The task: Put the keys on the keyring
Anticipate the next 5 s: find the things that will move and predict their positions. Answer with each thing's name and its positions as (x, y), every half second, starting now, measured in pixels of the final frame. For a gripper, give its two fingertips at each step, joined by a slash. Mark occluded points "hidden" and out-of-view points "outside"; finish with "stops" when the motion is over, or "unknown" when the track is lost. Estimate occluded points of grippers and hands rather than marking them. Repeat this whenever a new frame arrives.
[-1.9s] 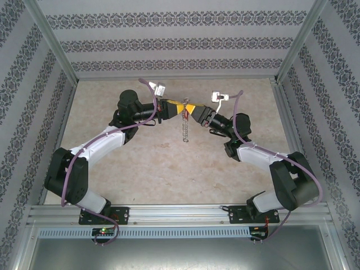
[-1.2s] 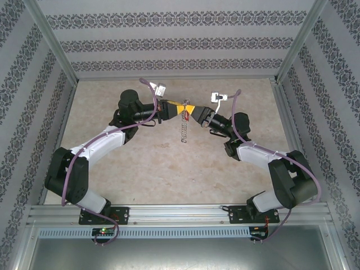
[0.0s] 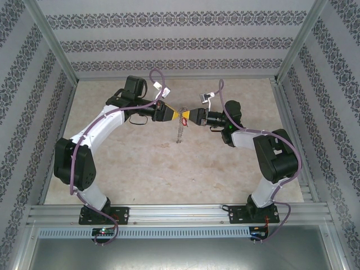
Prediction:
robot's right gripper: (183, 114)/(183, 114) (183, 114)/(183, 114) (183, 114)/(183, 114) (184, 114)/(184, 114) (184, 114)/(184, 114) (184, 114)/(184, 114) (184, 114)/(184, 114) (185, 113)/(185, 114) (196, 116)/(197, 116) (189, 121)/(190, 121) (184, 123)/(186, 122)

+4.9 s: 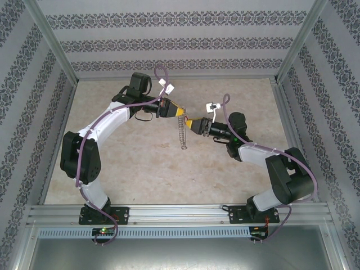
robot's left gripper: (183, 112)/(183, 112) (183, 113)/(183, 113) (183, 113)/(183, 113) (183, 114)/(183, 114) (183, 114)/(183, 114) (183, 112)/(183, 113) (184, 112)/(184, 112) (183, 111)/(184, 111) (183, 111)/(183, 111) (181, 108)/(182, 110) (178, 107)/(179, 108)
robot's right gripper: (186, 122)/(188, 121) (184, 123)/(185, 122) (179, 127)/(179, 127) (180, 130)/(183, 128) (193, 121)/(196, 120) (189, 114)/(191, 114) (187, 112)/(188, 112) (186, 112)/(186, 112) stops

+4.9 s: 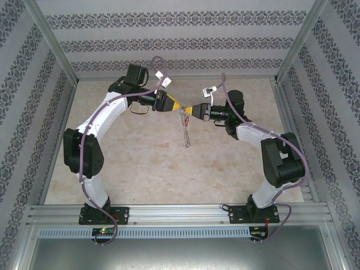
robot's left gripper: (178, 105)/(179, 107) (178, 108)/(179, 109) (181, 110)/(182, 111) (183, 110)/(184, 111) (182, 107)/(183, 107) (180, 107)/(181, 107) (181, 107)/(182, 108) (176, 101)/(178, 102) (179, 103)/(180, 105) (182, 108)/(184, 110) (182, 111)/(183, 112)

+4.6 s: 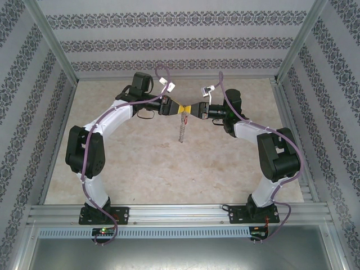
metal plate with keyrings: (183, 124) (183, 124) (183, 124) (182, 124) (181, 125) (181, 125) (182, 127) (184, 127) (182, 129) (184, 128) (184, 132)

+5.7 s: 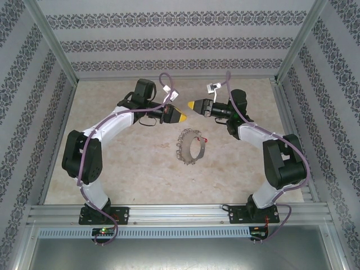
robot's left gripper: (186, 118)/(186, 118) (177, 107)/(182, 113) (166, 102)/(179, 106) (163, 104)/(173, 103) (170, 112)/(178, 110) (192, 126)/(197, 127) (193, 134)/(198, 136) (195, 132)/(200, 135) (194, 133)/(199, 136) (194, 135)/(198, 137) (198, 137)/(198, 137)
robot's right gripper: (189, 104)/(189, 104) (203, 122)/(208, 127) (202, 135)/(208, 140) (196, 143)/(201, 147) (194, 144)/(199, 148) (210, 135)/(219, 143) (212, 139)/(221, 148) stops

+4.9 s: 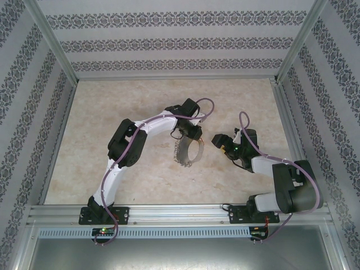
metal plate with keyrings: (188, 148) (188, 150) (197, 130) (189, 131) (190, 122) (193, 128) (194, 130) (195, 131) (196, 133) (193, 132) (191, 130)
key with red tag: (200, 141) (202, 138) (195, 127) (193, 123) (193, 114) (193, 120) (194, 121) stops
robot's left gripper: (196, 136)/(199, 137) (196, 135)/(196, 135) (191, 122)/(191, 123) (190, 117)/(191, 117) (190, 107)/(190, 107) (192, 112)/(192, 112) (192, 115)/(192, 115) (192, 116)/(192, 116) (193, 116)/(193, 117) (193, 113)/(193, 117) (181, 102)/(182, 110)
robot's right gripper: (213, 140)/(221, 147) (215, 136)/(222, 144) (215, 126)/(222, 132) (211, 122)/(217, 126) (208, 121)/(212, 120) (204, 114)/(207, 112) (199, 117)/(200, 114) (196, 115)/(198, 112) (195, 115)/(195, 113) (194, 115)/(195, 115) (191, 113)/(191, 113)

